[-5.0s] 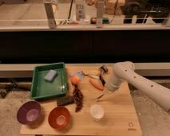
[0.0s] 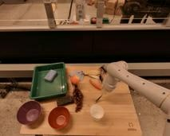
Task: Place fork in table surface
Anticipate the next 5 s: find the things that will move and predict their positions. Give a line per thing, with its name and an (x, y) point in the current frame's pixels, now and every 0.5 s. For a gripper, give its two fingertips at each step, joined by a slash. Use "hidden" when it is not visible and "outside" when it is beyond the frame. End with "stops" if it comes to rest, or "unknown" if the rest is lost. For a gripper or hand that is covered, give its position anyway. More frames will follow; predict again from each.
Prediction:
small metal fork: (99, 98) (99, 98) (99, 98) (99, 99) (99, 99) (101, 100) (102, 100) stops
robot's right gripper: (105, 96)/(101, 92) (105, 96)/(102, 92) (105, 96)/(102, 92) (105, 96)/(102, 92) (107, 97)/(101, 91) (108, 98)/(103, 91) (111, 101)/(106, 91) (112, 102)/(104, 89) (111, 101)/(104, 89) stops

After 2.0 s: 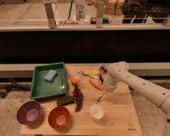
robot's right gripper: (107, 97)/(101, 91) (108, 98)/(103, 91) (111, 101)/(106, 91) (112, 102)/(104, 89) (111, 101)/(104, 89) stops

